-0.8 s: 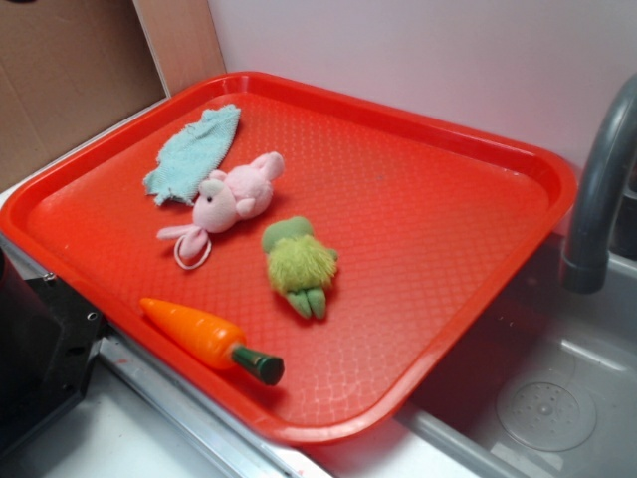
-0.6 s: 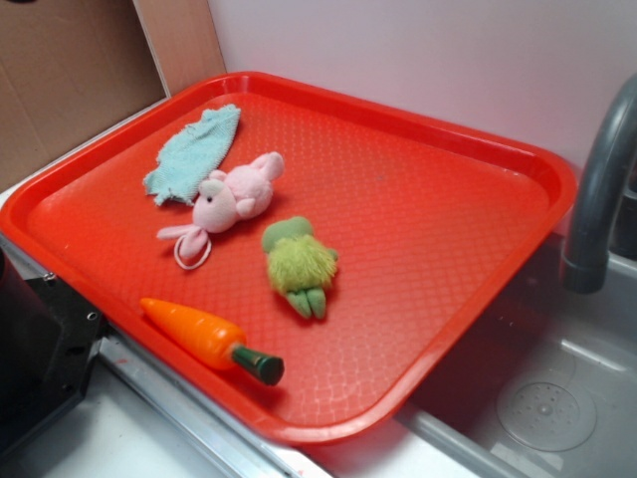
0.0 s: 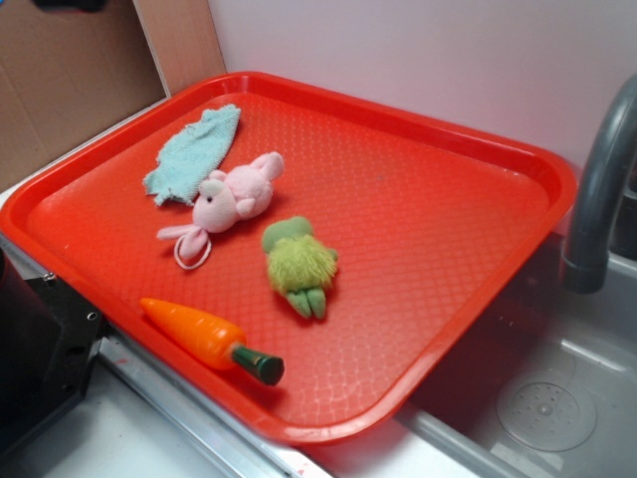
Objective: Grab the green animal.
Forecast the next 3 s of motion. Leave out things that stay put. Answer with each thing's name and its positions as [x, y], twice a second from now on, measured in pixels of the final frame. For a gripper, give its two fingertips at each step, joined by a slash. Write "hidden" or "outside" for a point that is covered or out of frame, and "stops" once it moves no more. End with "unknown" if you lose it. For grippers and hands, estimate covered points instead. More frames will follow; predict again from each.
green plush toy: [300, 264] [300, 264] [300, 264] [300, 264] [281, 240] [258, 210] [244, 192]
robot's right gripper: outside/[83, 7] [99, 103]/[202, 67] [180, 189]/[275, 154] [241, 254]/[329, 229] [264, 277]/[329, 260] [261, 273]/[312, 264] [207, 135]/[262, 138]

